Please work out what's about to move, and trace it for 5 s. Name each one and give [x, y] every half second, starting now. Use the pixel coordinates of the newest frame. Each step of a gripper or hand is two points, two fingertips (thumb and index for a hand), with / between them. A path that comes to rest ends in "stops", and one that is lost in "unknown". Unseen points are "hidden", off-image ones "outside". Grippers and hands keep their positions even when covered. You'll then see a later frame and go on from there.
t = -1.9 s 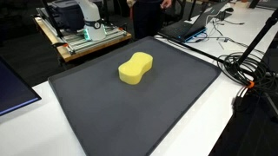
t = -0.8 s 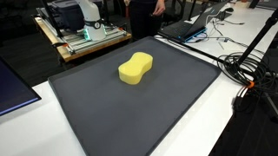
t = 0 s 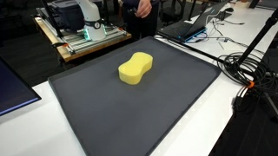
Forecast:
thin wooden stick: hidden hidden hidden hidden hidden hidden hidden [152, 3] [152, 9] [153, 12] [162, 14]
hand on the left: [122, 2]/[121, 6] [121, 1]/[120, 4] outside outside outside outside outside [132, 3]/[129, 7] [129, 2]/[126, 5] stops
hand on the right: [137, 13]/[138, 16] outside outside outside outside outside outside [162, 12]/[162, 17] [158, 12]/[159, 16] [157, 10]/[157, 14] [157, 9]/[157, 13]
gripper: outside outside outside outside outside outside outside outside [152, 4]/[153, 4] [152, 3]/[154, 2] [164, 5]/[165, 6]

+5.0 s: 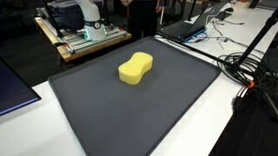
thin wooden stick: [162, 14] [167, 25] [170, 36] [169, 41] [161, 43] [151, 46] [141, 49] [132, 52] [125, 59] [119, 67] [117, 63]
hand on the left: [129, 3]/[126, 6] [140, 2]/[138, 6] [146, 3]/[144, 8] [136, 6]/[135, 15] [132, 5]/[130, 11] outside outside outside outside [129, 0]/[127, 2] [128, 0]/[126, 3]
hand on the right: [157, 9]/[157, 13] [159, 8]/[159, 12] [161, 7]/[161, 12] [161, 6]/[162, 11] [160, 2]/[161, 5] [160, 2]/[161, 5] [160, 4]/[161, 7] [160, 6]/[161, 10] [160, 7]/[160, 11] [160, 8]/[160, 12] [158, 9]/[158, 14]
gripper: [164, 5]/[165, 6] [171, 18]/[172, 19] [173, 30]/[174, 31] [173, 34]/[175, 34] [166, 34]/[168, 34] [161, 36]/[163, 36] [149, 36]/[152, 36] [131, 45]/[134, 44] [118, 57]/[121, 55] [111, 66]/[114, 64] [106, 65]/[109, 63]

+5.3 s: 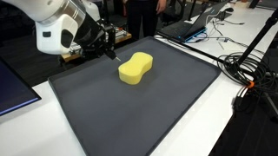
thin wooden stick: [117, 58] [114, 60] [111, 60] [110, 52] [109, 51] [114, 49] [128, 39] [139, 31] [143, 29] [145, 30] [146, 31]
gripper: [109, 57]/[112, 55] [105, 57]/[108, 55] [104, 56]/[106, 55] [103, 47]/[105, 45] [104, 47]/[106, 46] [104, 45]/[106, 44] [124, 32]/[126, 31] [142, 23]/[144, 22] [143, 22]/[144, 22] [147, 18]/[148, 17] [146, 23]/[148, 23]

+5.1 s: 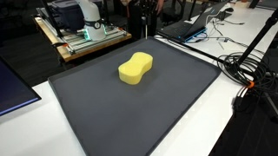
thin wooden stick: [146, 31] [148, 41] [146, 51] [145, 57] [146, 60] [146, 61] [146, 61] [146, 62] [147, 59] [148, 49] [150, 35]
hand on the left: [129, 2]/[126, 6] [133, 1]/[129, 5] [132, 2]/[130, 6] [131, 4]/[129, 9] [131, 6]/[129, 12] [131, 7]/[129, 12] [131, 7]/[129, 12] [130, 6]/[128, 11] [130, 3]/[127, 8] [128, 1]/[126, 5] [129, 2]/[126, 5]
hand on the right: [157, 10]/[157, 14] [157, 10]/[158, 14] [158, 9]/[159, 13] [159, 9]/[159, 13] [157, 9]/[158, 13] [157, 9]/[158, 13] [157, 9]/[158, 13] [158, 9]/[159, 13] [158, 9]/[159, 13] [159, 8]/[160, 13] [162, 3]/[163, 7]
gripper: [146, 25]/[148, 24] [148, 35]/[150, 34] [146, 45]/[147, 45] [145, 53]/[146, 52] [145, 56]/[147, 55] [145, 57]/[146, 56] [145, 57]/[146, 57] [145, 58]/[147, 57] [146, 55]/[147, 54] [148, 44]/[149, 43] [150, 28]/[152, 28]

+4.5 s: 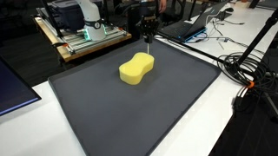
thin wooden stick: [148, 48] [150, 34] [154, 36] [157, 40] [161, 46] [164, 48] [165, 47] [163, 47] [160, 46] [158, 45] [154, 52]
hand on the left: [128, 1]/[126, 4] [129, 2]/[126, 6] [144, 2]/[142, 7] [157, 3]/[155, 9] [158, 5]/[157, 11] [153, 6]/[153, 13] [147, 9]/[146, 18] [141, 13]/[140, 23] [136, 9]/[134, 16] [130, 5]/[128, 9] [131, 3]/[128, 8]
hand on the right: [159, 8]/[160, 13] [162, 3]/[163, 6] outside outside outside [165, 5]/[165, 9] [163, 7]/[163, 12] [161, 7]/[161, 11] [159, 7]/[159, 11] stops
gripper: [148, 43]/[150, 42] [151, 27]/[152, 27] [156, 25]/[157, 25] [161, 34]/[163, 35] [165, 39]/[167, 40] [169, 42]/[170, 43] [170, 41]/[172, 41] [167, 41]/[169, 41] [162, 39]/[164, 39] [161, 40]/[163, 40] [156, 49]/[158, 48]

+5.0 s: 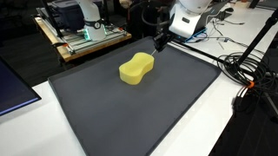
thin wooden stick: [154, 52] [141, 58] [138, 58] [136, 57] [133, 54] [129, 50] [125, 47] [122, 50] [125, 50] [134, 47] [143, 45]
hand on the left: [131, 3]/[128, 8] [140, 1]/[139, 5] outside outside outside outside [126, 1]/[123, 4] [127, 1]/[124, 4] outside outside outside
hand on the right: [158, 7]/[159, 11] outside outside [155, 9]/[156, 13] [154, 9]/[155, 14] [154, 9]/[155, 14] [154, 10]/[154, 14] [154, 10]/[155, 14] stops
gripper: [156, 49]/[158, 48] [145, 57]/[147, 56] [138, 62]/[140, 60] [131, 57]/[133, 55] [132, 50]/[133, 48] [122, 49]/[124, 47] [119, 44]/[120, 43] [116, 48]/[118, 46] [116, 43]/[118, 41] [132, 33]/[134, 32] [143, 37]/[145, 36]

